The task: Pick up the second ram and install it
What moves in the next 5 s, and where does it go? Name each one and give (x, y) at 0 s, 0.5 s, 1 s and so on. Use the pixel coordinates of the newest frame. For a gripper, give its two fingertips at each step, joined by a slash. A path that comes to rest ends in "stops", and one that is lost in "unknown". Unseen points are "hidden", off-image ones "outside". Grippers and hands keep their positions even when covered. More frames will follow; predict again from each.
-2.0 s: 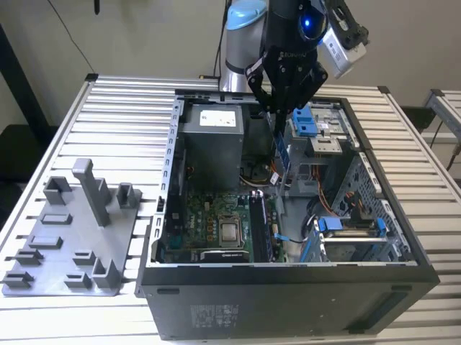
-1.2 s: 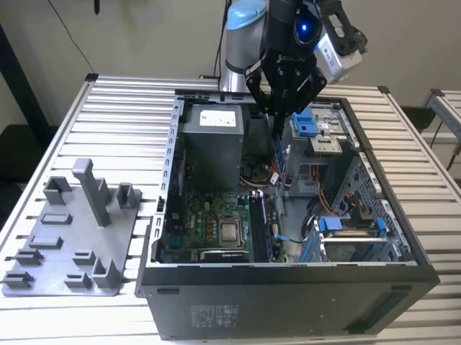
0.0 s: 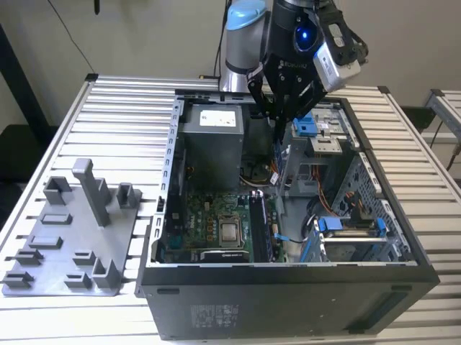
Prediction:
RAM module: (279, 149) (278, 153) (277, 159) (275, 165) (275, 168) (274, 173) (272, 177) (270, 181) (269, 185) (267, 189) (266, 193)
gripper: (276, 144)/(281, 144) (275, 150)/(280, 150) (274, 155)/(279, 155) (272, 160)/(277, 160) (272, 164)/(277, 164) (271, 169)/(276, 169) (269, 173)/(274, 173) (267, 178)/(272, 178) (266, 182)/(271, 182) (264, 186)/(269, 186) (263, 190)/(268, 190)

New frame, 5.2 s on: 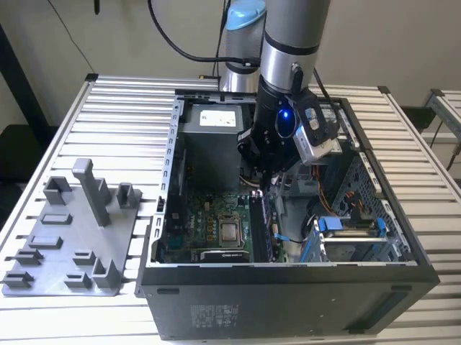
RAM module: (265, 195) (264, 199) (263, 203) (262, 207) (261, 211) (260, 214) (260, 218) (259, 221) stops
gripper: (262, 191)/(267, 191) (261, 195)/(266, 195) (260, 199)/(265, 199) (259, 204)/(264, 204) (258, 208)/(263, 208) (258, 211)/(262, 211) (258, 214)/(262, 214) (257, 217)/(261, 217) stops

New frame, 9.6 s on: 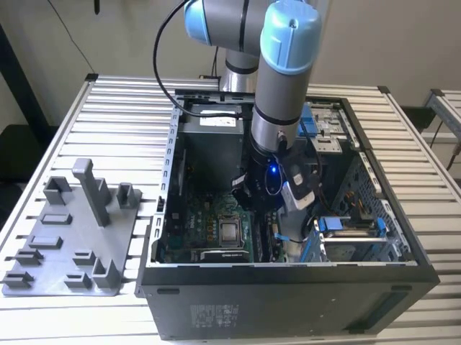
gripper: (256, 224)/(261, 224) (256, 221)/(262, 221) (257, 219)/(262, 219) (258, 217)/(262, 217) stops

